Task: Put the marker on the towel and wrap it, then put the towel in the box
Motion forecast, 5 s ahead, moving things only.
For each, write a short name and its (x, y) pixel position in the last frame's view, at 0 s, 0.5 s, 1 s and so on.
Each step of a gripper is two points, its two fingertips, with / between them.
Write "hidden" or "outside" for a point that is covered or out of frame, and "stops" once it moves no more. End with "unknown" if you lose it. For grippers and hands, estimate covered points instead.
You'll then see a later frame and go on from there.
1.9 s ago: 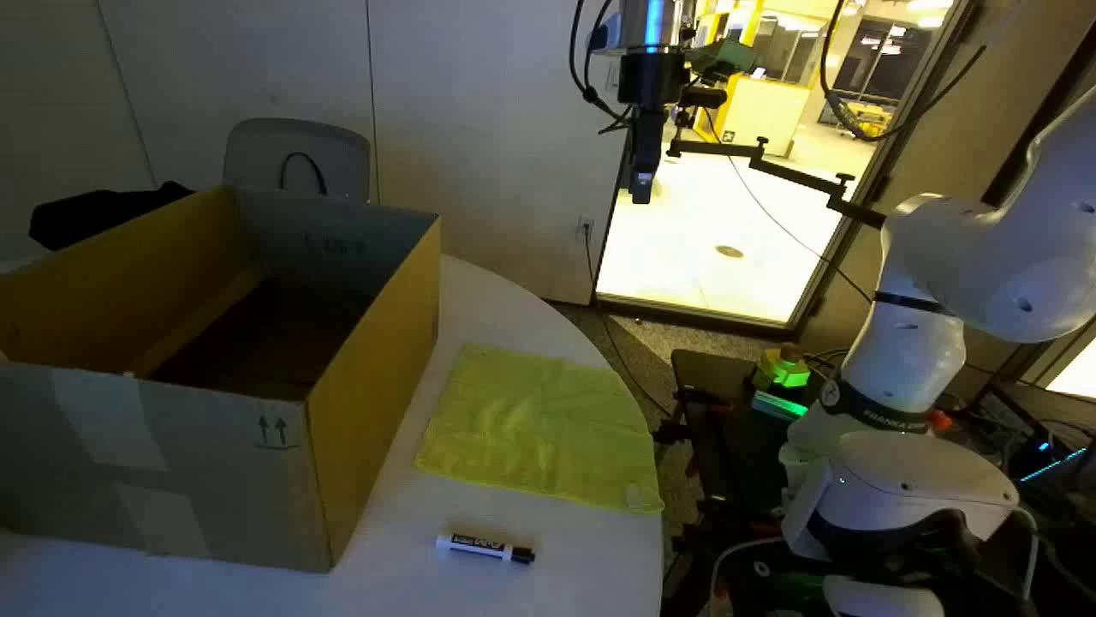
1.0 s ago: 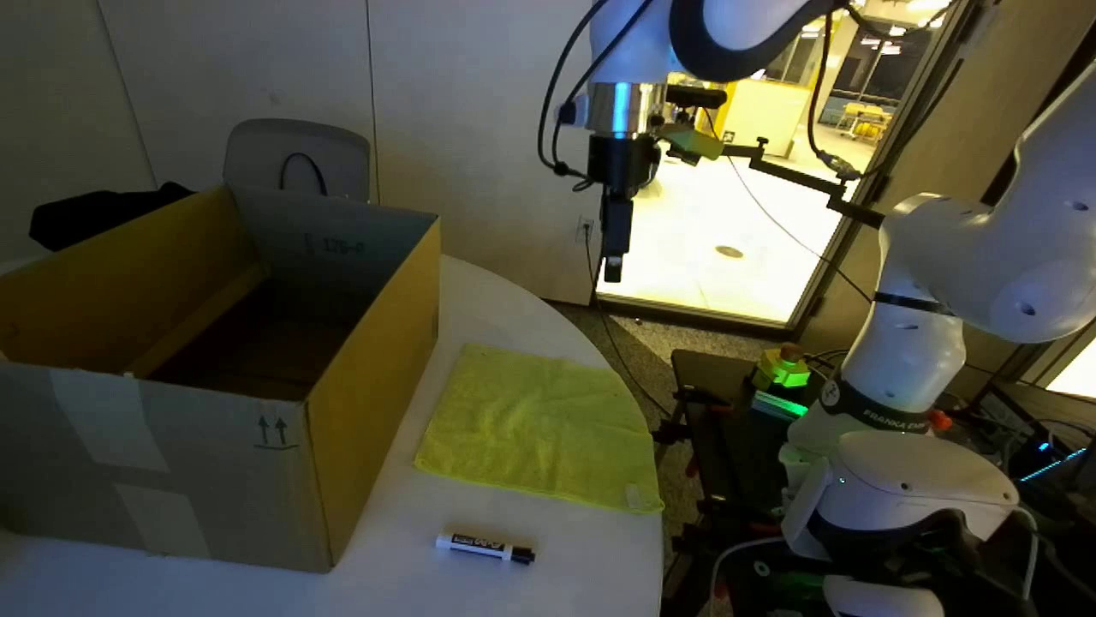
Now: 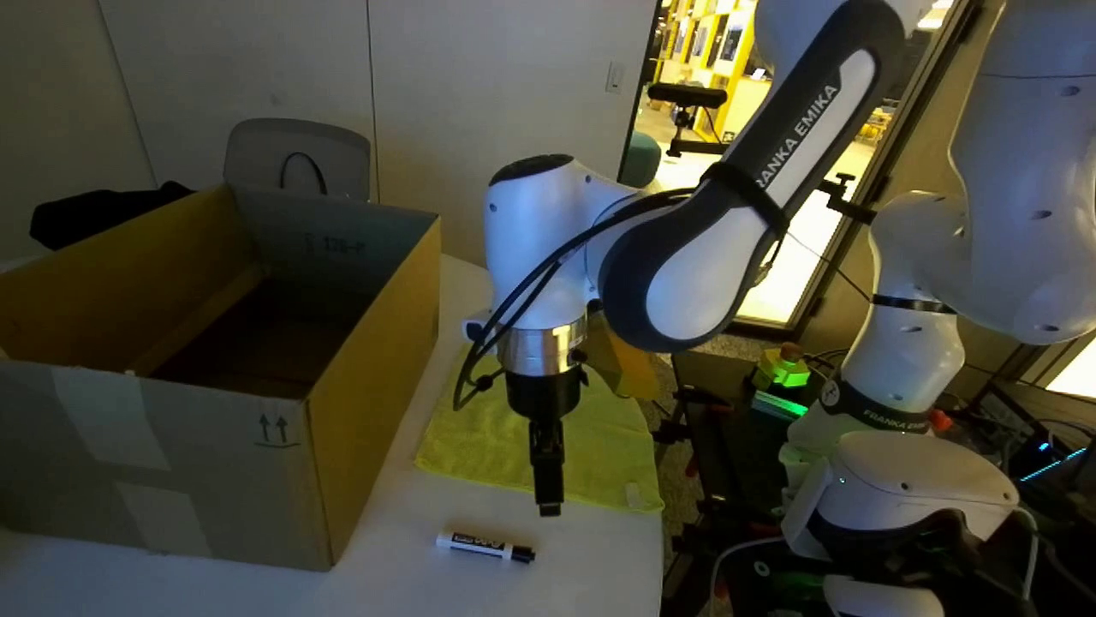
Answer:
black and white marker: (486, 548) (486, 548) (486, 548) (486, 548) (486, 548) (486, 548) (488, 546) (500, 524) (518, 484) (536, 445) (552, 412)
gripper: (546, 451)/(551, 508) (520, 496)/(521, 558) (506, 533)/(511, 605) (484, 527)/(484, 598) (481, 524)/(479, 593) (481, 525)/(479, 586) (490, 538)/(490, 559) (503, 515)/(504, 529) (530, 437)/(529, 447) (547, 403)/(545, 412) (556, 408)/(554, 417)

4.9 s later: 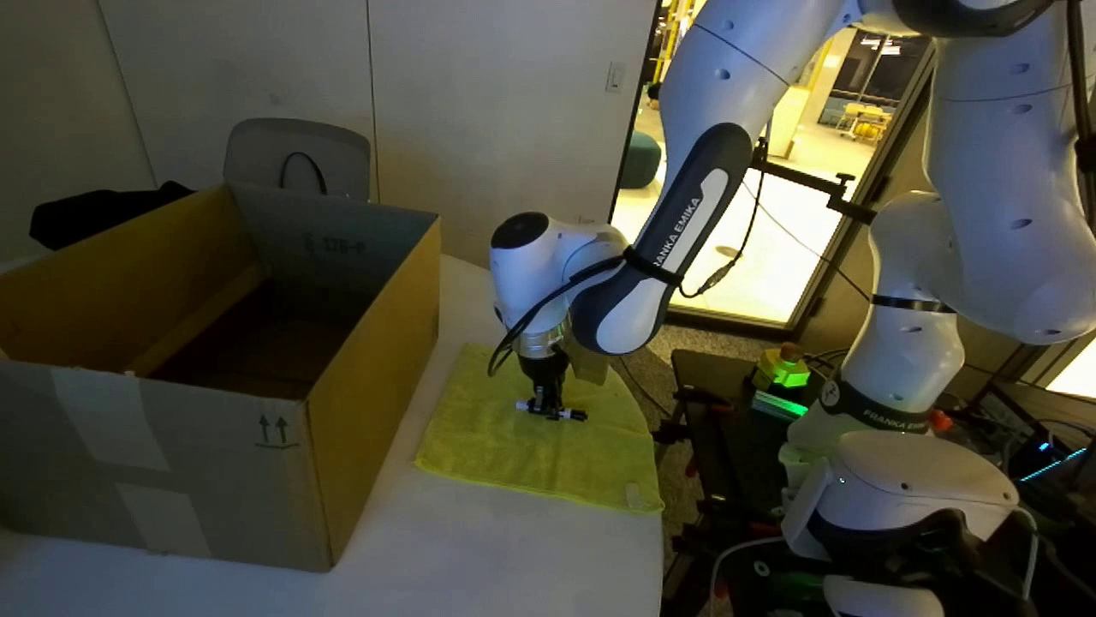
gripper: (555, 407)/(553, 416) (557, 405)/(552, 422) (552, 389)/(539, 429) (540, 418)/(530, 463) (542, 447)/(543, 496) (544, 453)/(549, 502) (542, 462)/(546, 498) (544, 477)/(545, 485) (544, 467)/(545, 474) (554, 425)/(554, 431) (559, 397)/(558, 402)

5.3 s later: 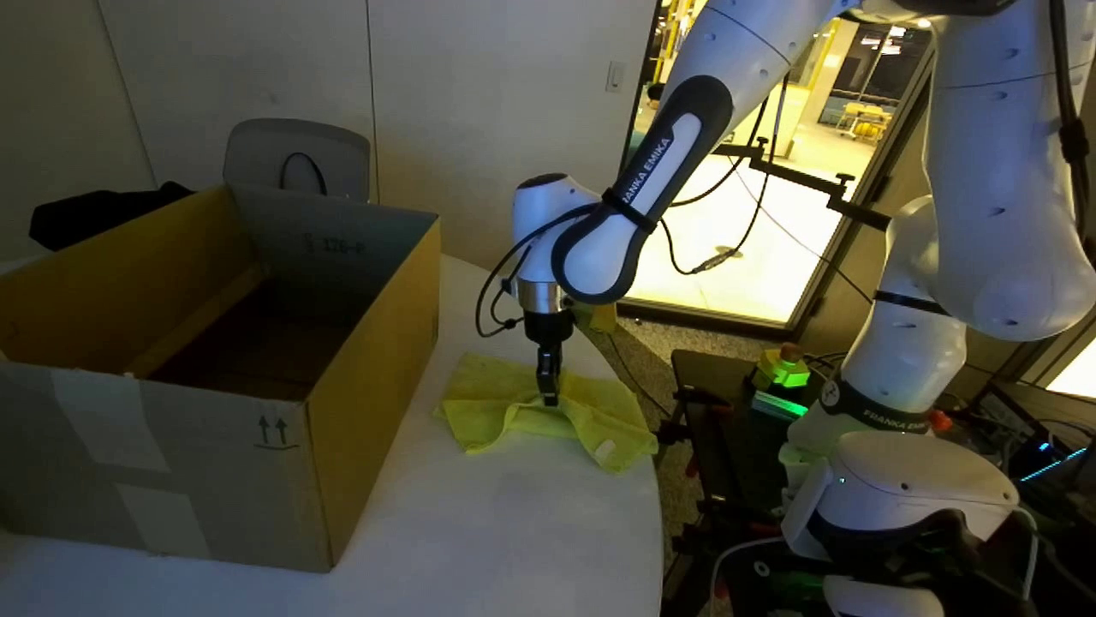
yellow towel: (548, 410) (548, 410) (548, 410) (548, 410) (548, 408) (548, 405) (548, 406) (548, 408) (548, 411) (547, 419) (549, 432)
gripper: (553, 393)/(552, 403) (553, 379)/(547, 405) (555, 359)/(547, 387) (567, 355)/(560, 381) (568, 361)/(563, 388) (566, 367)/(563, 390) (564, 372)/(562, 391) (558, 387)/(558, 402) (551, 405)/(551, 408) (550, 401)/(550, 406) (568, 421)/(568, 426)

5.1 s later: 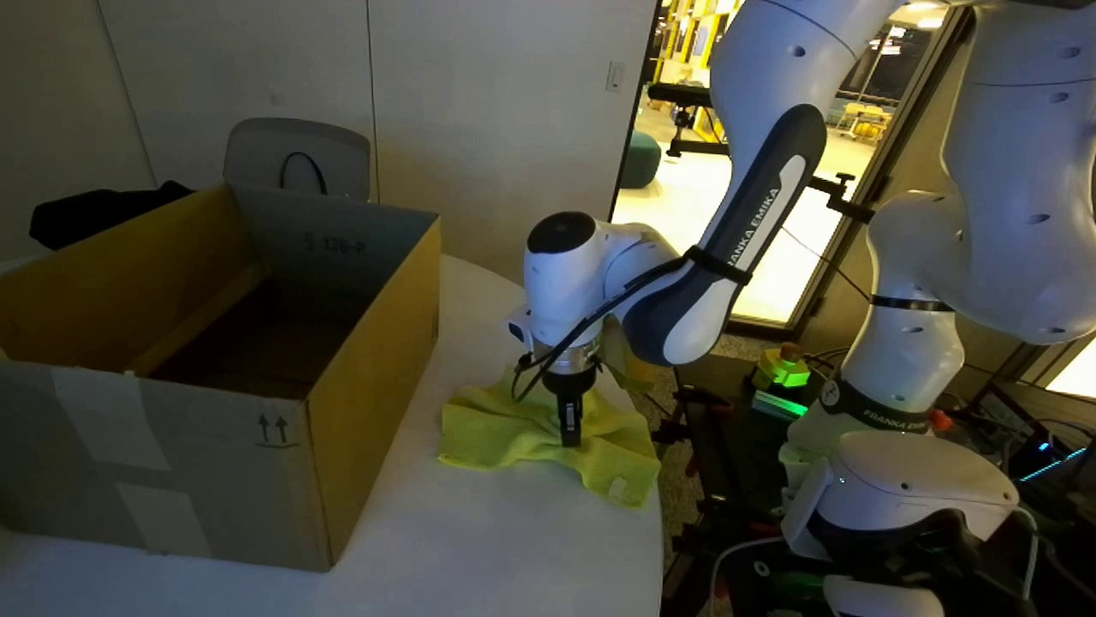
yellow towel: (550, 434) (551, 458) (551, 482) (548, 504) (545, 512) (536, 517) (525, 523) stops
gripper: (570, 425)/(570, 430) (572, 466)/(572, 472) (547, 493)/(545, 499) (519, 527)/(516, 534) (507, 529)/(494, 572) (520, 537)/(523, 604) (530, 547)/outside (526, 527)/(530, 604) (529, 515)/(531, 593) (543, 483)/(545, 557) (591, 486)/(597, 557)

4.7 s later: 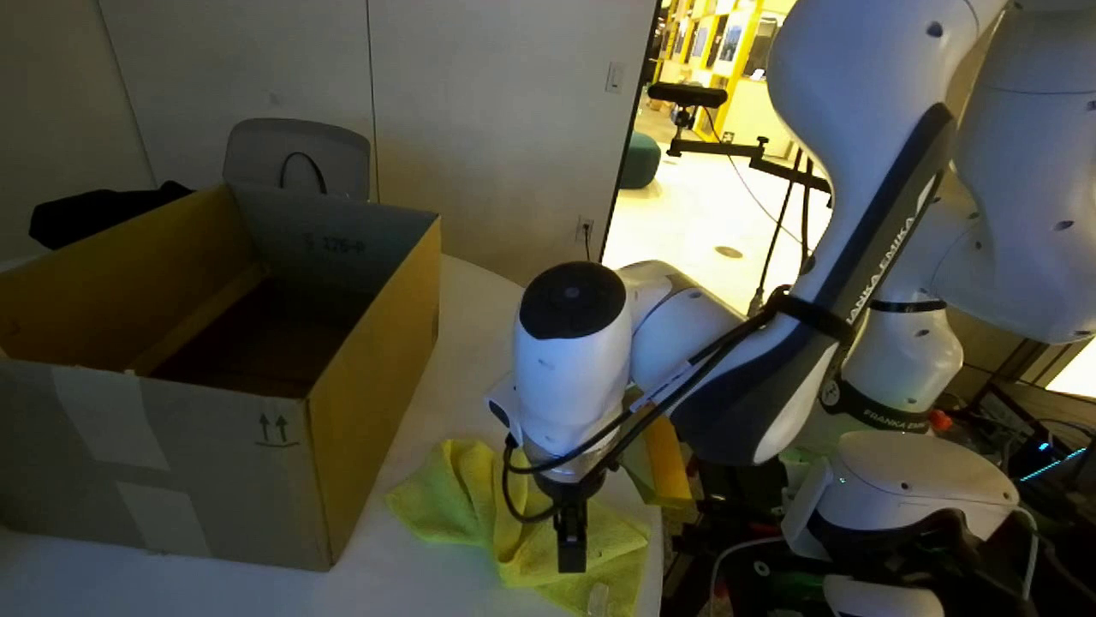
yellow towel: (521, 526) (521, 526) (521, 526) (521, 526) (521, 526) (521, 526) (521, 526) (521, 526) (518, 524) (513, 519) (499, 505)
gripper: (564, 481)/(568, 553) (608, 495)/(617, 566) (639, 506)/(648, 573) (638, 503)/(643, 564) (636, 508)/(640, 567) (641, 516)/(644, 567) (635, 512)/(637, 567) (629, 519)/(629, 564) (623, 534)/(623, 545) (619, 527)/(618, 535) (582, 479)/(581, 486)

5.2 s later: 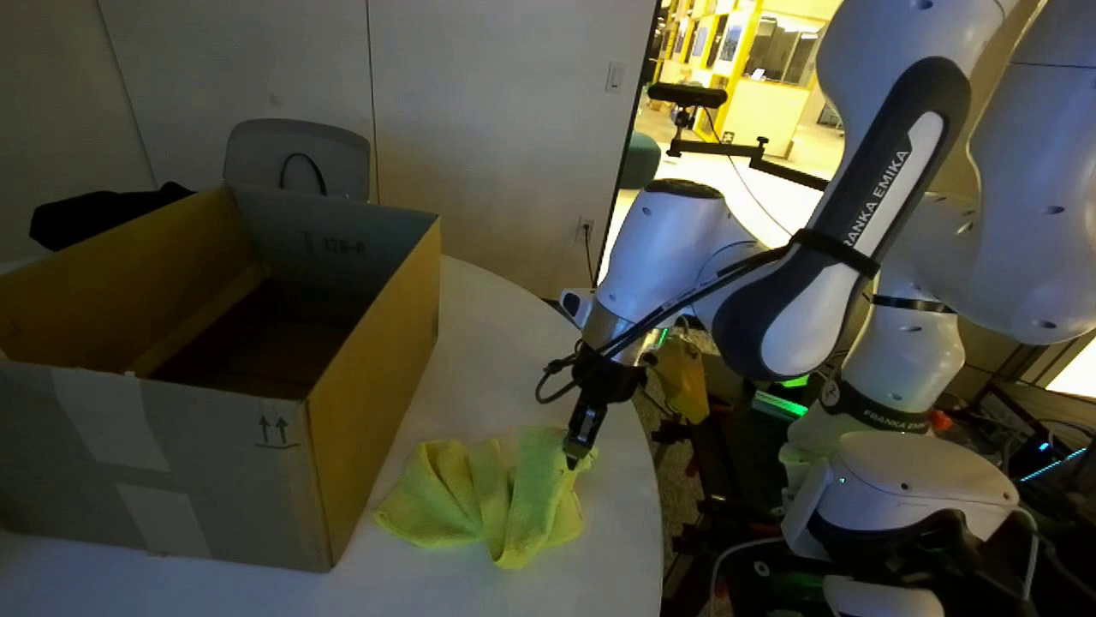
yellow towel: (490, 497) (466, 487) (437, 488) (436, 495) (430, 501) (417, 512) (400, 524) stops
gripper: (567, 459)/(565, 465) (524, 435)/(520, 440) (469, 442)/(463, 445) (452, 473)/(446, 477) (431, 486)/(415, 494) (419, 495)/(374, 536) (448, 422)/(417, 475) (474, 400)/(473, 458) (452, 418)/(459, 480) (443, 430)/(423, 488) (421, 445)/(389, 499)

